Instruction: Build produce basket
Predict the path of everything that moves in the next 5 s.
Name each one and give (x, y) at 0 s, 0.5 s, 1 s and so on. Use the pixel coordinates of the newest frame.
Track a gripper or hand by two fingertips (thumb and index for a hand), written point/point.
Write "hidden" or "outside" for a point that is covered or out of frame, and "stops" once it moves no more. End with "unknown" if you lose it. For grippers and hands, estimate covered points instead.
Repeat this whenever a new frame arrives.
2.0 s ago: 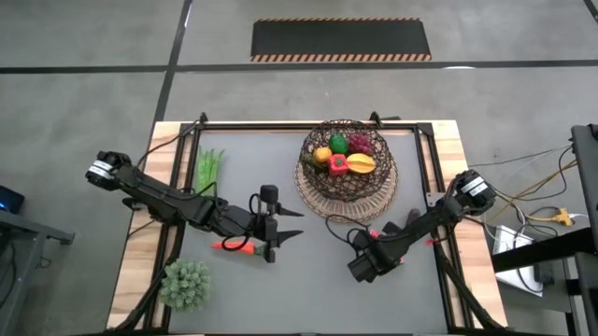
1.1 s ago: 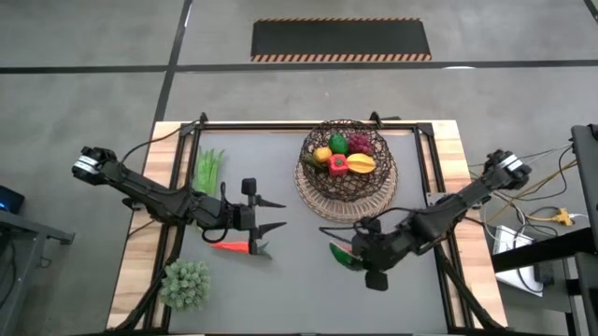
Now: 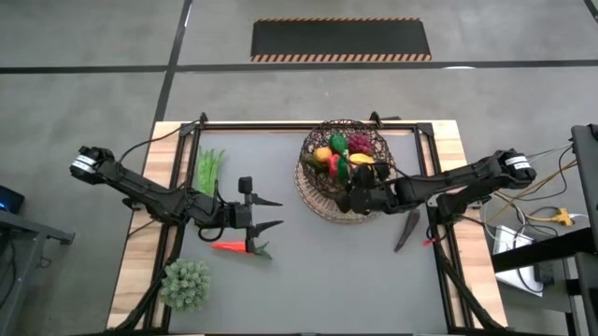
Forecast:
watermelon slice: (338, 171) (335, 179) stops
orange carrot: (240, 247) (240, 247) (240, 247) (240, 247) (240, 247) (240, 247) (243, 247) (266, 243) (314, 243) (327, 253) (328, 253)
human hand: outside outside outside outside outside outside outside outside outside (387, 14)/(391, 19) (269, 23)/(273, 35)
robot's left gripper: (282, 206)/(283, 220) (282, 206)/(283, 220) (282, 207)/(282, 221) (280, 222)/(280, 234) (241, 243)/(242, 255) (235, 241)/(235, 252) (236, 246)/(236, 249) (259, 238)/(259, 240) (289, 234)/(290, 235) (301, 239)/(301, 243) (321, 239)/(317, 253)
robot's right gripper: (343, 177)/(347, 174) (346, 175)/(354, 170) (342, 175)/(352, 168) (337, 194)/(344, 182) (339, 204)/(344, 191) (339, 205)/(344, 192) (339, 205)/(344, 192) (338, 210)/(343, 197) (327, 242)/(326, 224) stops

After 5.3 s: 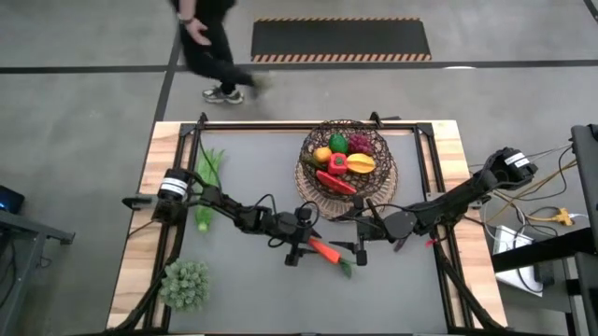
orange carrot: (329, 253) (328, 252) (330, 252) (325, 242) (324, 233) (330, 219) (338, 204) (371, 172) (373, 169) (372, 171) (374, 175)
human hand: (206, 28)/(209, 44) (121, 38)/(125, 48) (19, 50)/(22, 57) outside outside outside outside outside (65, 55)/(67, 66) (99, 114)/(100, 125) (151, 88)/(150, 99)
robot's left gripper: (321, 239)/(317, 252) (317, 243)/(315, 249) (316, 247)/(315, 248) (305, 238)/(305, 240) (308, 225)/(308, 228) (308, 223)/(308, 227) (307, 218)/(308, 230) (305, 210)/(307, 222) stops
robot's right gripper: (329, 241)/(328, 222) (329, 241)/(328, 222) (336, 239)/(335, 221) (342, 237)/(341, 217) (324, 243)/(325, 223) (322, 236)/(323, 226) (330, 206)/(334, 198) (367, 168)/(374, 164) (369, 163)/(378, 160) (368, 163)/(380, 158) (373, 155)/(389, 148)

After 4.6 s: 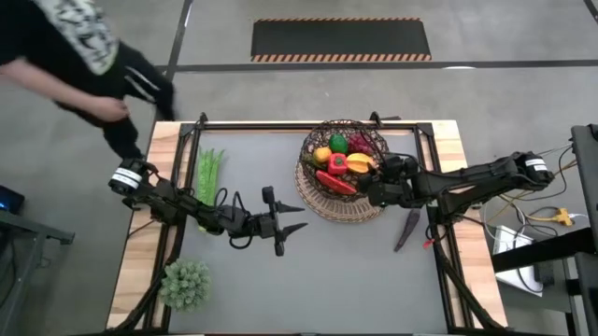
orange carrot: (372, 171) (375, 176) (364, 178) (353, 179) (343, 180) stops
purple eggplant: (408, 229) (408, 229) (408, 229) (408, 229) (408, 229) (408, 229) hidden hidden hidden (335, 248) (326, 236)
human hand: (125, 105)/(126, 116) (158, 83)/(156, 94) (265, 81)/(263, 90) (372, 78)/(370, 86) (478, 76)/(477, 82) (567, 83)/(563, 91) outside outside outside (516, 20)/(524, 29) (411, 17)/(418, 27)
robot's left gripper: (305, 210)/(307, 222) (305, 210)/(307, 222) (305, 210)/(307, 222) (305, 212)/(307, 224) (305, 212)/(307, 224) (305, 212)/(307, 224) (303, 207)/(305, 218) (303, 206)/(305, 218) (303, 207)/(305, 218) (309, 231)/(308, 244) (310, 231)/(308, 244)
robot's right gripper: (368, 163)/(381, 158) (373, 156)/(388, 146) (366, 215)/(360, 199) (354, 217)/(352, 209) (404, 236)/(416, 231) (403, 236)/(415, 233) (404, 237)/(417, 234) (403, 238)/(408, 236) (391, 245)/(392, 244) (347, 257)/(347, 255) (327, 238)/(327, 236)

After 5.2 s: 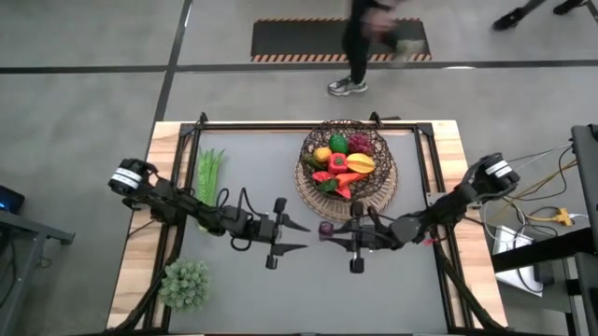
purple eggplant: (326, 231) (323, 229) (323, 229) (323, 231) (326, 231) (327, 230) (331, 225) (345, 206) (353, 194) (358, 181) (361, 173)
human hand: (366, 21)/(369, 36) (192, 5)/(200, 8) (128, 22)/(125, 35) outside outside outside outside outside outside outside outside
robot's left gripper: (310, 232)/(308, 245) (313, 227)/(312, 240) (326, 231)/(325, 242) (324, 235)/(324, 237) (323, 234)/(323, 236) (323, 233)/(323, 237) (321, 230)/(321, 240) (313, 230)/(312, 240) (311, 238)/(310, 247) (311, 237)/(309, 247) (304, 232)/(302, 242)
robot's right gripper: (325, 236)/(325, 234) (322, 233)/(322, 231) (322, 233)/(322, 231) (323, 235)/(323, 226) (325, 237)/(326, 216) (324, 231)/(325, 223) (327, 230)/(327, 222) (343, 204)/(345, 196) (350, 190)/(353, 184) (353, 176)/(358, 170) (354, 166)/(359, 162)

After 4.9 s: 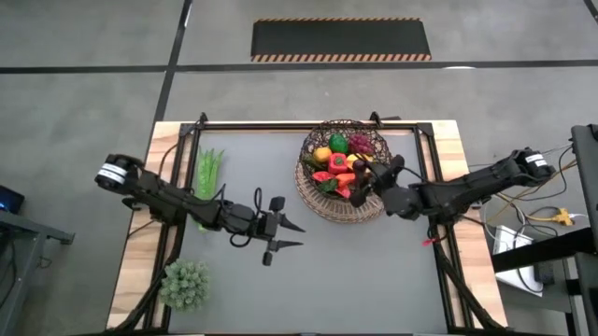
robot's left gripper: (305, 233)/(303, 243) (300, 230)/(299, 240) (299, 221)/(299, 231) (286, 214)/(289, 222) (252, 185)/(258, 188) (218, 184)/(224, 186) (214, 184)/(228, 189) (204, 185)/(219, 190) (200, 186)/(215, 190) stops
robot's right gripper: (354, 166)/(359, 161) (348, 172)/(358, 164) (343, 175)/(356, 163) (343, 197)/(350, 182) (345, 207)/(351, 192) stops

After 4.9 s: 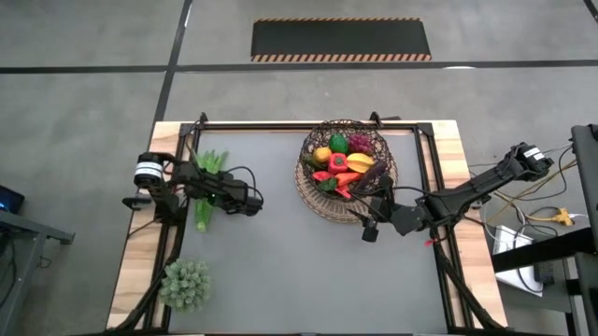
green leafy vegetable: (207, 189) (209, 188) (216, 185) (246, 174) (275, 169) (303, 188) (325, 203) (332, 212) (341, 217) (348, 217) (348, 220)
robot's left gripper: (202, 189)/(213, 193) (204, 190)/(211, 192) (210, 187)/(217, 189) (230, 174)/(237, 176) (265, 177)/(271, 183) (295, 188)/(300, 195) (309, 206)/(311, 216) (314, 215)/(315, 225) (325, 215)/(327, 225) (333, 214)/(335, 223) (333, 214)/(335, 223)
robot's right gripper: (347, 209)/(352, 193) (348, 209)/(352, 193) (348, 209)/(352, 194) (348, 209)/(353, 194) (345, 209)/(351, 192) (343, 209)/(350, 188) (338, 220)/(340, 196) (333, 228)/(333, 204) (335, 233)/(333, 208) (335, 232)/(333, 208) (334, 226)/(333, 212)

